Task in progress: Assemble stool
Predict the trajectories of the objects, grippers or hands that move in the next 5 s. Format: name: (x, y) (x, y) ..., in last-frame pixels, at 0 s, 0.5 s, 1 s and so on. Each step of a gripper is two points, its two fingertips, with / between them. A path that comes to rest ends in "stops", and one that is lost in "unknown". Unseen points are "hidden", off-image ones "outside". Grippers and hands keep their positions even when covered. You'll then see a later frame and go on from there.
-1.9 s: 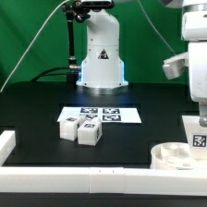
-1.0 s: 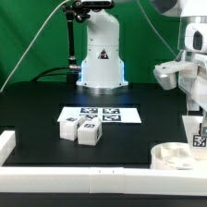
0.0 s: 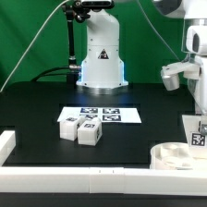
round white stool seat: (180, 161) (179, 161) (179, 161) (180, 161) (180, 161) (179, 161) (178, 161) (180, 161) (177, 157) (175, 148) (170, 151)
white stool leg: (197, 136) (196, 136) (198, 136) (201, 136) (202, 136) (201, 137) (200, 138) (203, 138) (203, 142) (202, 142) (194, 138)
gripper: (205, 132)/(201, 125) (197, 131)/(205, 126) (195, 130)/outside (193, 129)/outside (193, 128)/outside (195, 127)/outside (196, 127)/outside (202, 128)/outside (205, 128)/outside outside outside

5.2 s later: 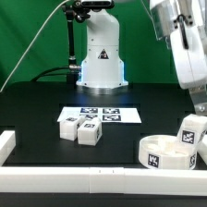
gripper: (203, 106)/(203, 113) (201, 107)/(205, 113) (160, 109)/(175, 112) (154, 114)/(183, 115) (138, 116)/(179, 115) (113, 119)/(153, 117) (96, 120)/(136, 119) (79, 133)/(114, 135) (75, 132)/(109, 134) (66, 127)/(96, 130) (69, 127)/(100, 129)

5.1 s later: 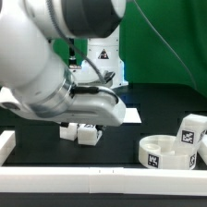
white stool leg: (90, 131) (90, 131) (90, 131) (90, 131) (90, 131) (90, 131) (107, 121) (119, 117) (127, 111) (136, 108) (145, 111)
gripper: (69, 126)/(99, 128) (70, 134)/(100, 137) (74, 135)/(103, 139) (76, 137)/(104, 140) (76, 137)/(104, 139) (81, 137)/(96, 139) (94, 122)/(109, 124) (110, 122)/(126, 125) (116, 114)/(134, 116) (126, 109)/(146, 109) (138, 106)/(160, 106)

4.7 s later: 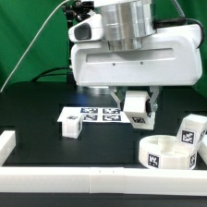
white stool leg: (139, 110) (149, 111) (159, 111) (158, 113) (154, 115) (150, 117) (153, 121) (153, 124) (153, 124) (156, 123) (158, 123)
gripper: (129, 111)/(149, 111) (143, 107)/(166, 106) (151, 106)/(174, 106) (143, 104)/(165, 103) (143, 106)/(165, 106) (140, 109)/(161, 109) (144, 112)/(165, 112) (144, 116)/(165, 117) (143, 116)/(164, 116) (144, 116)/(164, 117) (134, 117)/(173, 118)

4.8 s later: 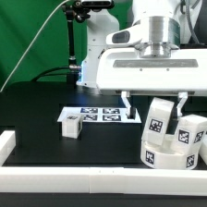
gripper: (136, 118)/(171, 119) (131, 113)/(171, 114) (123, 102)/(164, 102) (123, 104)/(164, 103) (120, 105)/(159, 104) (114, 101)/(152, 101) (132, 102)/(165, 106) (133, 101)/(163, 106) (135, 105)/(160, 111) (144, 109)/(170, 116) (149, 111)/(163, 115)

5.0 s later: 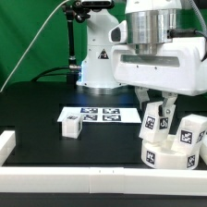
round white stool seat: (170, 153) (171, 154) (172, 155) (172, 156) stops
white stool leg: (191, 136) (190, 137) (190, 138) (189, 140) (187, 142) stops
gripper: (149, 111)/(163, 115) (148, 112)/(158, 115) (152, 113)/(154, 116) (153, 114)/(149, 117) (154, 112)/(146, 119) (154, 106)/(156, 113) (146, 107)/(166, 111) (142, 108)/(174, 109) (138, 109)/(176, 108) (142, 110)/(181, 107) (142, 111)/(178, 107)

